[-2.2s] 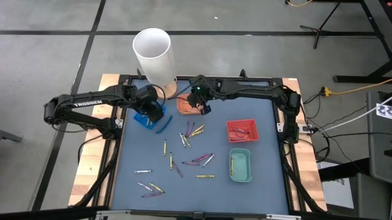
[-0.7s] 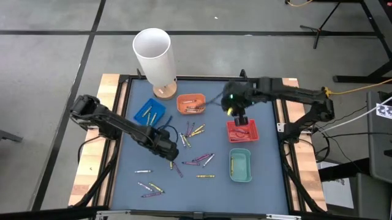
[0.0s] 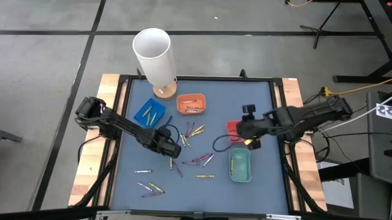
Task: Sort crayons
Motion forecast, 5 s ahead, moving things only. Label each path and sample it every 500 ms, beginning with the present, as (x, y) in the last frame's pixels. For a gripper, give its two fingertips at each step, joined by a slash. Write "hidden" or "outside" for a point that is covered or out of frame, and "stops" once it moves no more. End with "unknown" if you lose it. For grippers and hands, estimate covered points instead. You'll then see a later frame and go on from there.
robot's left gripper: (165, 148)/(168, 150) (165, 149)/(168, 150) (165, 148)/(167, 149) (164, 149)/(167, 150) (165, 149)/(166, 149) (165, 148)/(165, 148) (164, 134)/(164, 134) (154, 111)/(154, 111) stops
robot's right gripper: (239, 130)/(239, 123) (223, 138)/(223, 132) (213, 150)/(212, 144) (209, 158)/(208, 152) (207, 158)/(206, 151) (204, 137)/(204, 131) (203, 133)/(203, 128) (198, 136)/(198, 131) (198, 133)/(198, 128) (199, 136)/(199, 131) (200, 137)/(199, 132)

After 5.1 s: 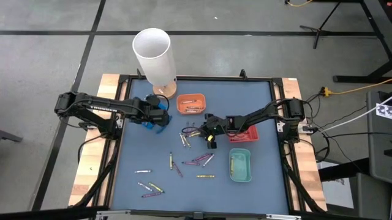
yellow crayon: (196, 133) (196, 134) (197, 139) (204, 150) (230, 166) (236, 163) (238, 163) stops
robot's left gripper: (154, 108)/(157, 110) (155, 109)/(158, 110) (155, 109)/(158, 110) (155, 109)/(158, 110) (156, 110)/(159, 112) (157, 128)/(159, 130) (156, 161)/(157, 164) (149, 173)/(149, 177) (148, 171)/(148, 174) (147, 171)/(147, 175) (149, 169)/(149, 172)
robot's right gripper: (200, 137)/(199, 132) (200, 136)/(199, 134) (200, 134)/(200, 134) (208, 150)/(208, 149) (235, 163)/(234, 162) (243, 161)/(242, 160) stops

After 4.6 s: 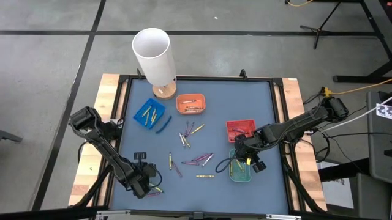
robot's left gripper: (147, 171)/(147, 174) (149, 169)/(149, 172) (150, 170)/(150, 172) (151, 171)/(151, 172) (154, 171)/(154, 171) (167, 167)/(167, 167) (178, 164)/(178, 164) (198, 135)/(198, 135) (202, 103)/(202, 103) (195, 100)/(195, 101) (193, 100)/(194, 103)

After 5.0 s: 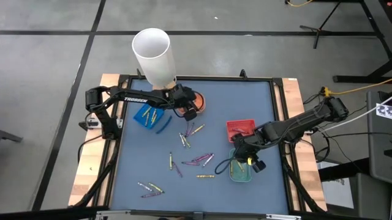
yellow crayon: (198, 129) (198, 129) (198, 129) (198, 129) (198, 129) (198, 129) (198, 129) (198, 130) (199, 130) (209, 147) (218, 164)
robot's left gripper: (193, 100)/(194, 103) (193, 100)/(194, 103) (191, 109)/(192, 112) (183, 133)/(184, 136) (177, 154)/(177, 158) stops
robot's right gripper: (241, 163)/(238, 158) (221, 147)/(218, 143) (212, 133)/(210, 129) (204, 131)/(203, 127) (202, 129)/(200, 125) (203, 129)/(201, 125) (204, 130)/(202, 126) (203, 128)/(203, 128) (205, 129)/(205, 128) (208, 140)/(208, 139) (224, 160)/(224, 159)

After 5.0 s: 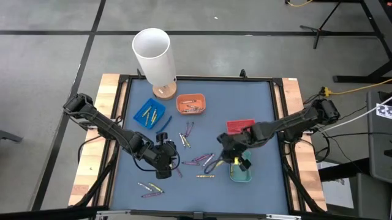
yellow crayon: (218, 164) (230, 173) (235, 170) stops
robot's left gripper: (176, 155)/(177, 159) (176, 155)/(177, 159) (176, 155)/(177, 159) (175, 155)/(177, 157) (171, 156)/(174, 158) (171, 156)/(174, 157) (169, 157)/(172, 158) (169, 157)/(172, 158) (170, 157)/(171, 158) (171, 156)/(171, 156) (173, 142)/(174, 142)
robot's right gripper: (224, 160)/(224, 159) (240, 168)/(239, 168) (247, 163)/(247, 162) (246, 164)/(245, 163) stops

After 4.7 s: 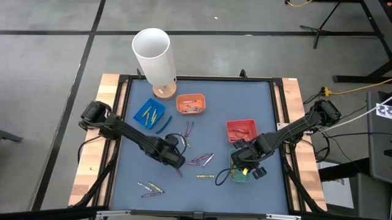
robot's left gripper: (172, 153)/(173, 153) (169, 129)/(169, 129) (162, 113)/(162, 113) (156, 112)/(157, 113) (149, 114)/(151, 116) (154, 114)/(156, 116) stops
robot's right gripper: (245, 166)/(242, 162) (245, 166)/(243, 162) (230, 161)/(228, 156) (214, 154)/(212, 150) (207, 151)/(205, 147) (204, 156)/(202, 152) stops

